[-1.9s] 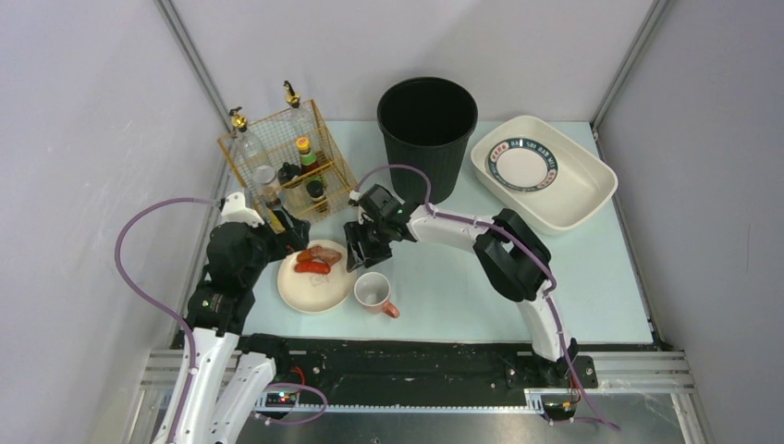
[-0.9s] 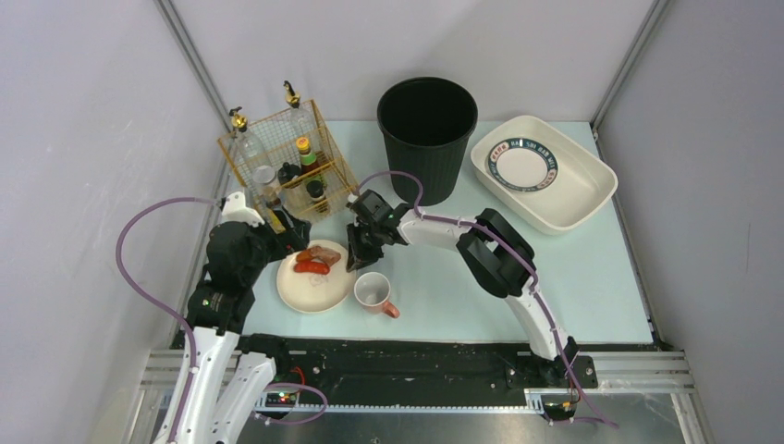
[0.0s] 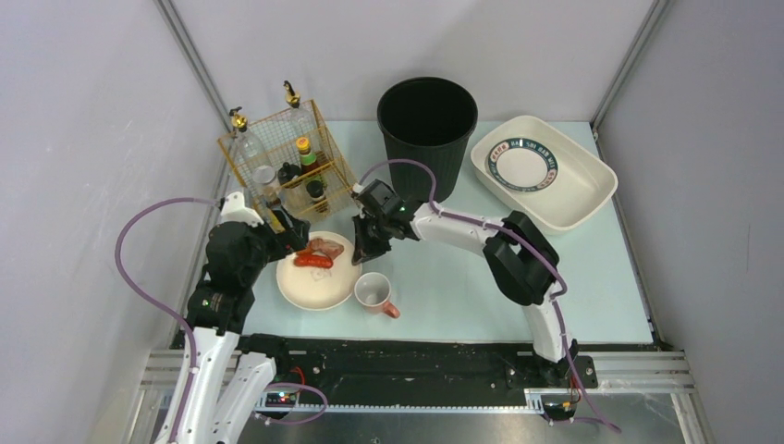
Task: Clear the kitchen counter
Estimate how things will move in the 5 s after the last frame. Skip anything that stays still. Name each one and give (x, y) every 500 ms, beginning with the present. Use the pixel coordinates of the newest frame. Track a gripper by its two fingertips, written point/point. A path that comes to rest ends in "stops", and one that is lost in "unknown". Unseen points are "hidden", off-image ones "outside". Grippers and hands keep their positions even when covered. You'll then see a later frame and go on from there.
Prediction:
cream plate: (318, 270) (343, 200) (368, 130) (415, 93) (433, 82) (436, 85) (427, 78) (417, 79) (422, 59) (506, 33) (560, 72)
red sausage: (314, 261) (335, 212) (356, 162) (399, 124) (414, 108) (417, 113) (415, 108) hidden hidden hidden hidden
pinkish meat slice: (327, 248) (357, 198) (388, 147) (427, 121) (440, 110) (442, 113) (435, 103) hidden hidden hidden hidden
orange-brown food piece: (306, 250) (335, 193) (365, 135) (414, 110) (429, 100) (432, 105) (438, 106) (427, 121) hidden hidden hidden
robot's right gripper: (356, 261)/(356, 261) (377, 225)/(377, 225) (407, 136)/(407, 136) (462, 108)/(462, 108) (468, 100)/(468, 100) (472, 104)/(472, 104) (467, 85)/(467, 85) (458, 84)/(458, 84) (465, 59)/(465, 59) (549, 47)/(549, 47) (597, 101)/(597, 101)

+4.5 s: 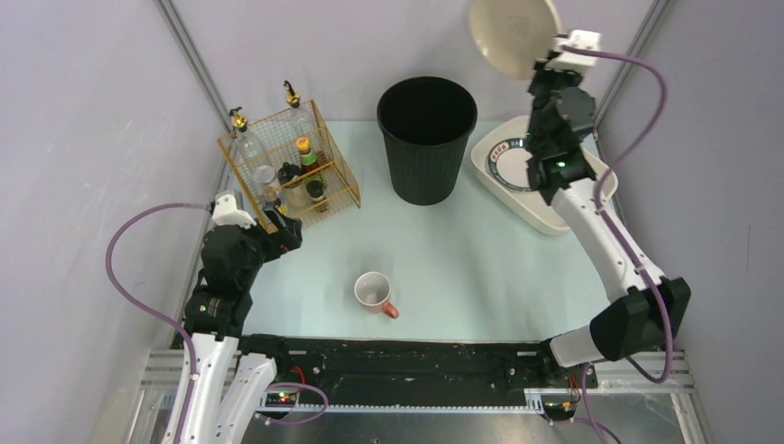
cream plate: (514, 31) (564, 77) (541, 127) (526, 150) (516, 164) stops
robot's right gripper: (559, 48)/(559, 48) (596, 107)/(596, 107) (567, 153)/(567, 153) (549, 176)/(549, 176) (535, 185)/(536, 187) (537, 174)/(545, 186) (538, 155)/(550, 167) (453, 186)/(471, 188) (393, 253)/(409, 245) (374, 293)/(389, 282) (375, 291)/(391, 280)

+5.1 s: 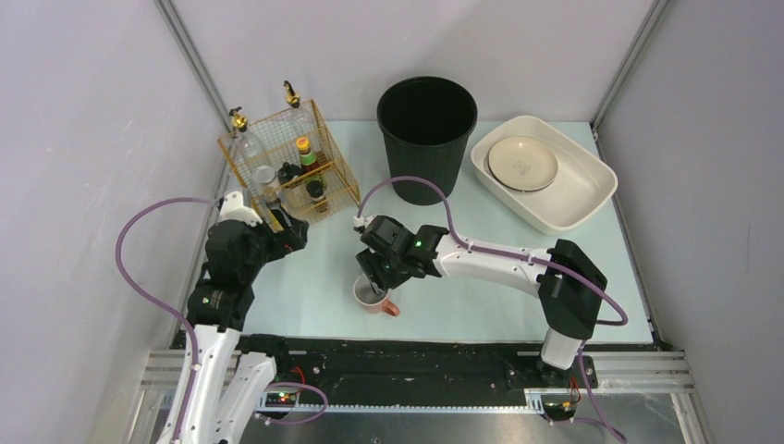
pink mug: (374, 293) (374, 295) (387, 276) (452, 219) (531, 180) (563, 180) (567, 188) (565, 191) (565, 191) hidden hidden
robot's right gripper: (375, 290)/(392, 279) (381, 289)/(388, 285) (389, 284)/(391, 283) (460, 207)/(462, 207) (551, 184)/(552, 185) (582, 192)/(584, 194) (581, 198)/(582, 200) (579, 202)/(580, 203) (577, 188)/(583, 195) (579, 158)/(598, 174) (502, 167)/(541, 176)

